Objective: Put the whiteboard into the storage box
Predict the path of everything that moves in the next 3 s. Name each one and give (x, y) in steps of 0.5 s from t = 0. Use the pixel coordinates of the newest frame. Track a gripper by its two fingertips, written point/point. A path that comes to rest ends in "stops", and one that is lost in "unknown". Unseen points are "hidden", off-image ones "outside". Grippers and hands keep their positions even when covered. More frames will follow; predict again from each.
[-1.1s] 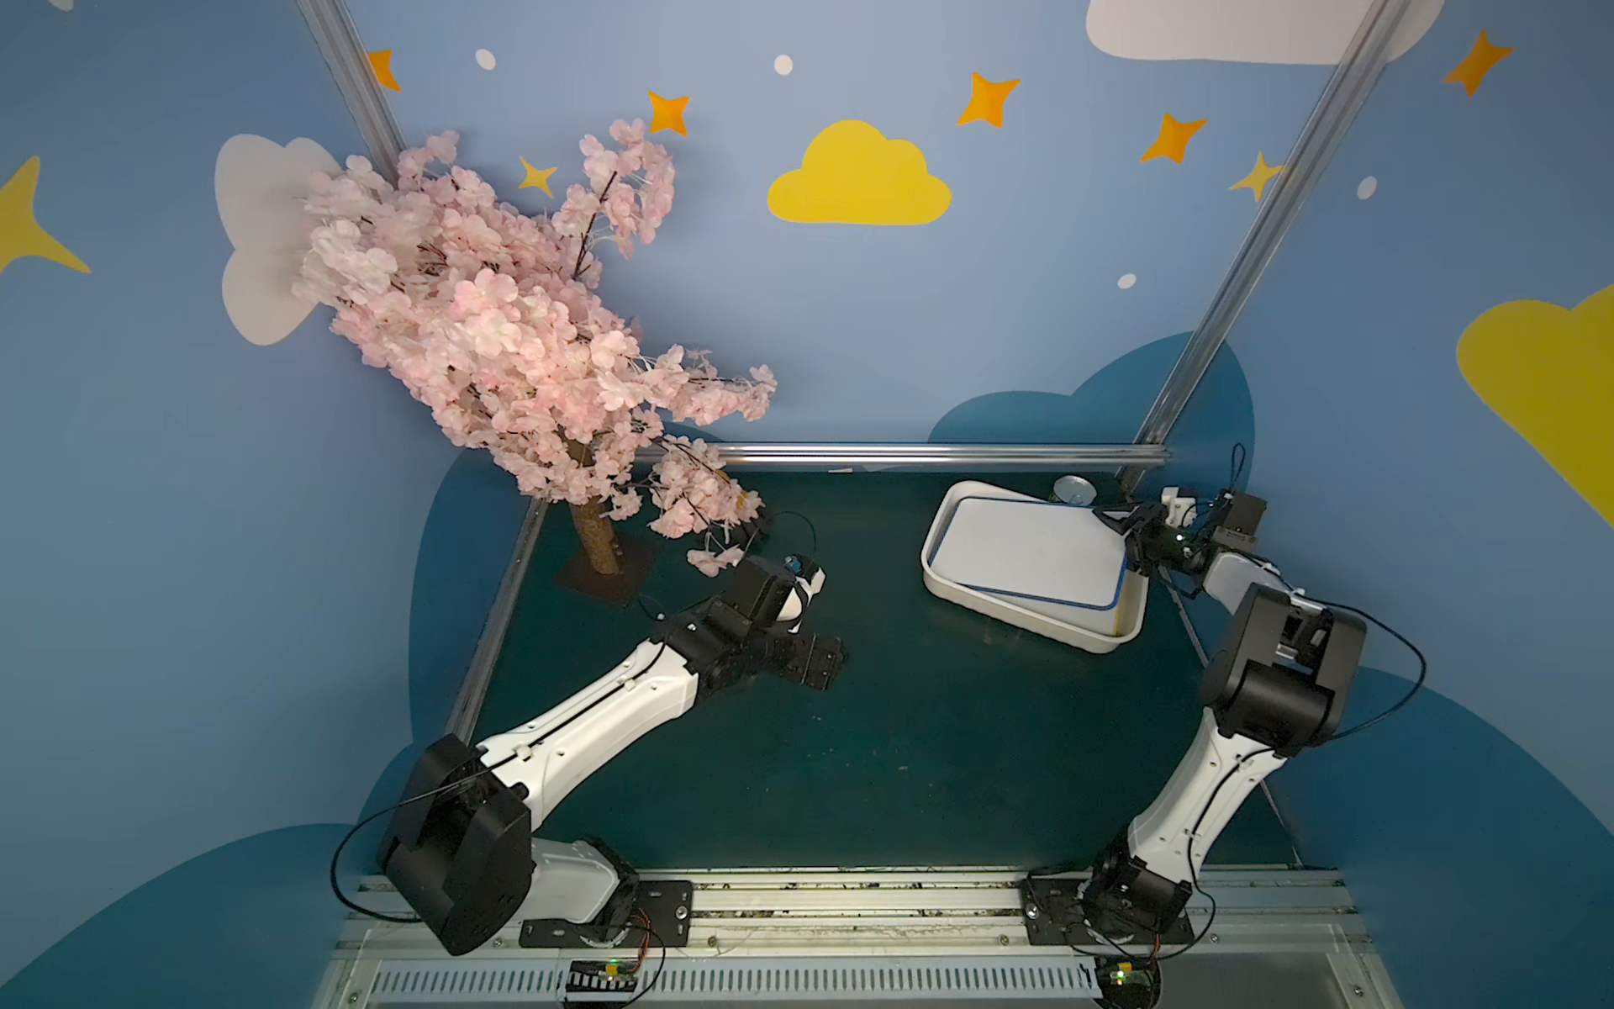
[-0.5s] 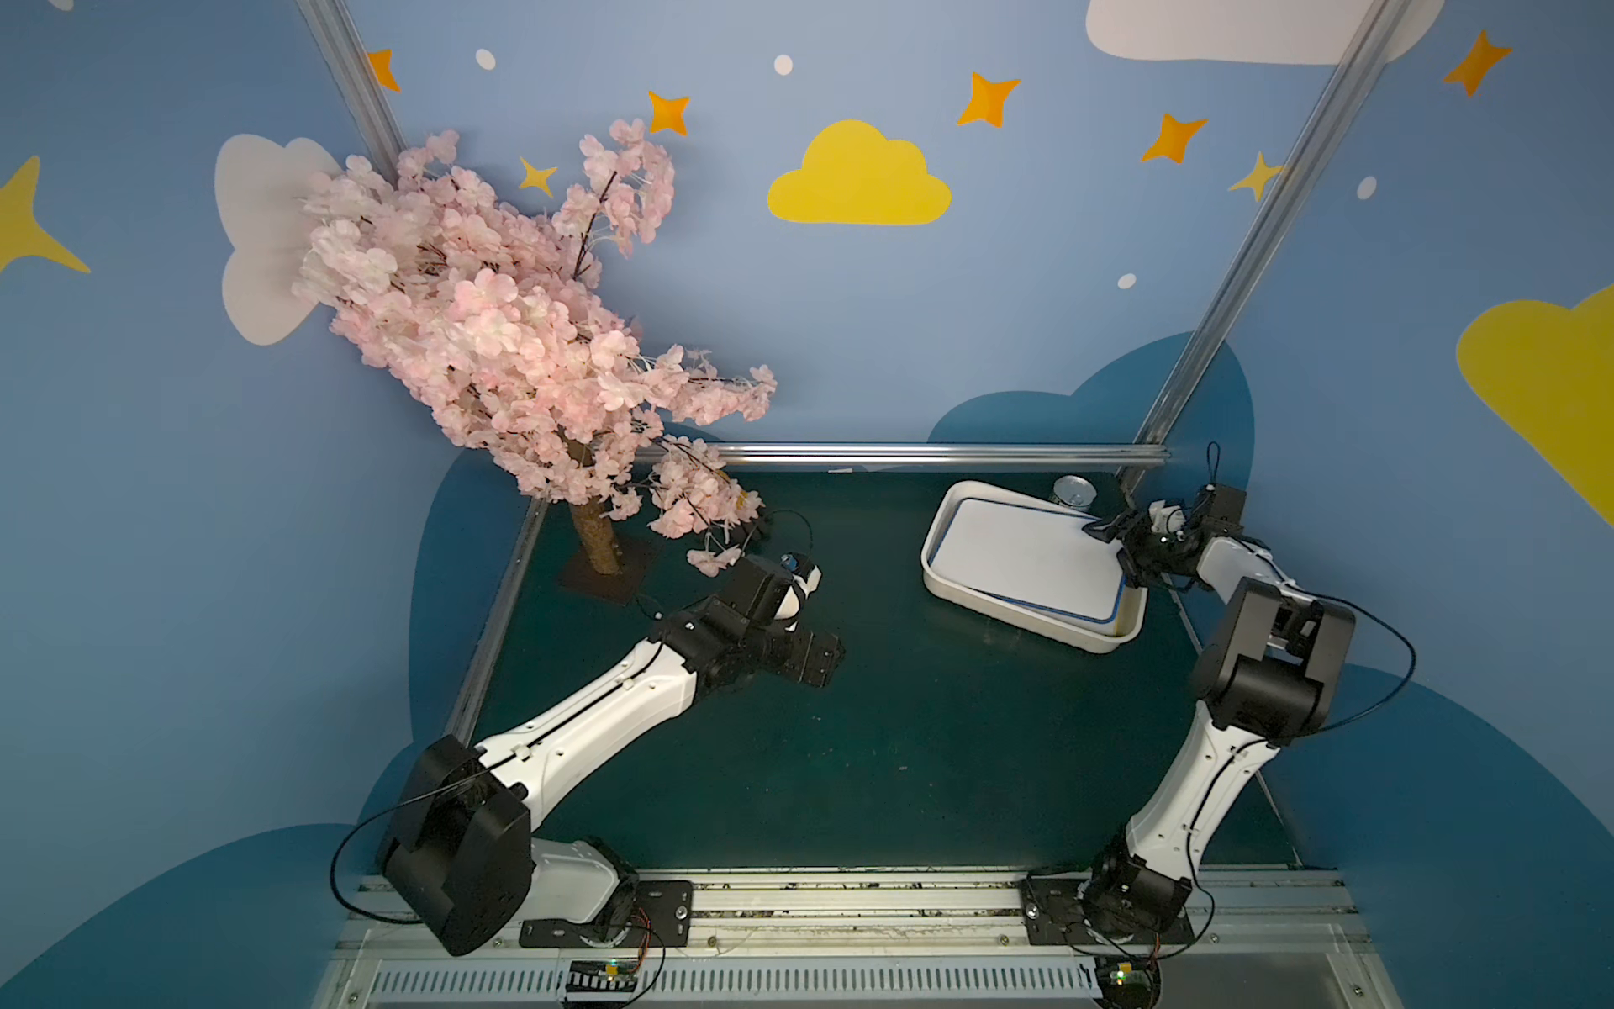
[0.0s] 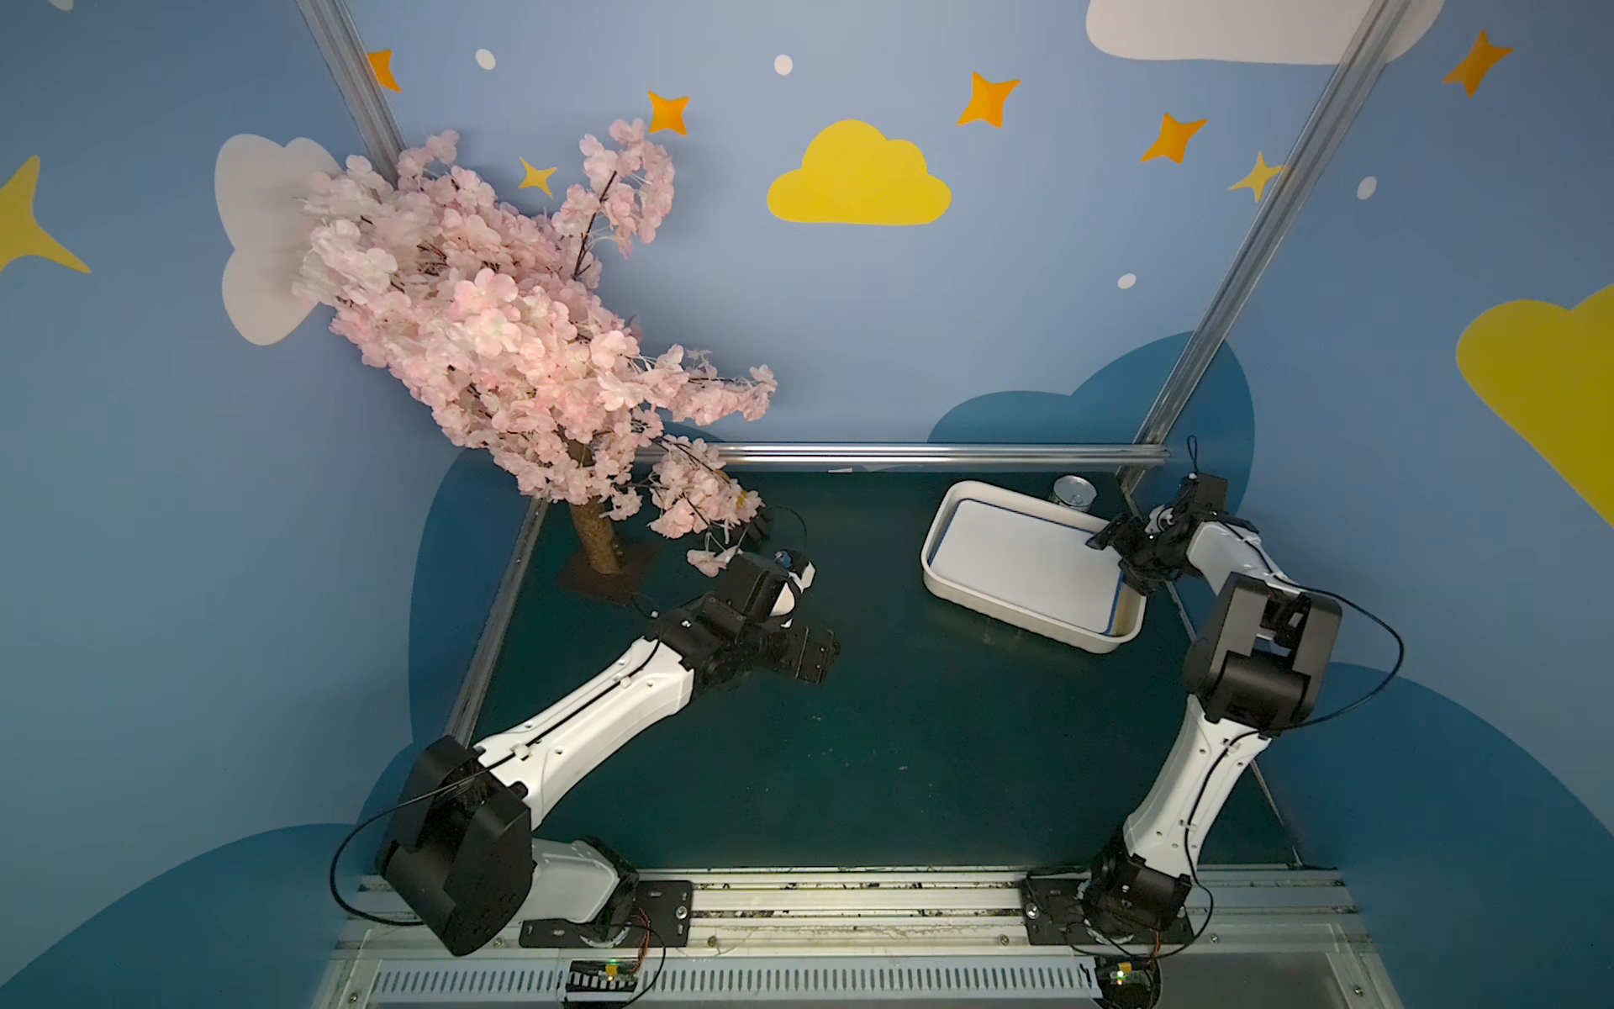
robot's left gripper: (780, 630)/(835, 649) (745, 609)/(805, 622) (637, 598)/(702, 589) (579, 623)/(641, 604) (600, 626)/(659, 616) (628, 616)/(684, 617) (628, 613)/(684, 615)
robot's right gripper: (1089, 542)/(1117, 573) (1088, 542)/(1136, 563) (1098, 575)/(1156, 594) (1086, 614)/(1142, 632) (1060, 615)/(1113, 627) (1035, 602)/(1088, 607) (1035, 603)/(1089, 608)

